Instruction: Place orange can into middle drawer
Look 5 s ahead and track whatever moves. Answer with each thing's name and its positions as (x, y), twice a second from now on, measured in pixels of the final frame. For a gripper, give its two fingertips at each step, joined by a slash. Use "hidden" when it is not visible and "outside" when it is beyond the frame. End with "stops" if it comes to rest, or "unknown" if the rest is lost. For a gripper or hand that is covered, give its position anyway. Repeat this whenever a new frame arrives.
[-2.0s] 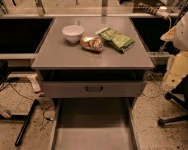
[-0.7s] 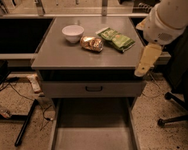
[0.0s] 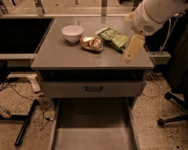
robot gripper: (125, 61)/(125, 18) (124, 60)/(124, 17) (119, 57)/(121, 17) (112, 54)/(117, 17) (109, 52)/(115, 18) (107, 53)/(114, 19) (101, 55)/(111, 24) (95, 56)/(104, 29) (92, 54)/(101, 29) (90, 53)/(98, 31) (89, 52)/(96, 33)

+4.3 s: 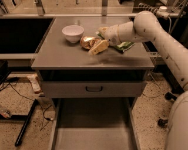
orange can: (92, 44) (91, 44) (91, 44) (91, 44) (90, 43) (90, 44) (92, 46) (101, 46) (108, 54) (114, 67) (115, 83)
robot gripper: (90, 53)/(98, 30) (89, 52)/(97, 32) (89, 51)/(95, 35) (89, 50)/(94, 37) (89, 49)/(93, 38) (89, 49)/(93, 38) (93, 51)/(97, 40) (101, 52)/(106, 39) (108, 61)/(113, 48) (114, 75)/(118, 61) (115, 92)/(120, 77)

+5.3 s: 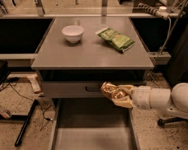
orange can: (113, 92) (111, 97) (108, 107) (107, 116) (109, 117) (108, 117) (106, 119) (104, 122) (103, 123) stops
robot gripper: (113, 101)/(117, 87) (110, 106)/(114, 92) (108, 115)/(112, 102) (107, 123)/(111, 111) (109, 124)/(112, 112) (108, 124)/(111, 113) (106, 126)/(109, 115) (104, 128)/(106, 117) (103, 129)/(106, 118) (103, 130)/(106, 119) (103, 131)/(105, 120)

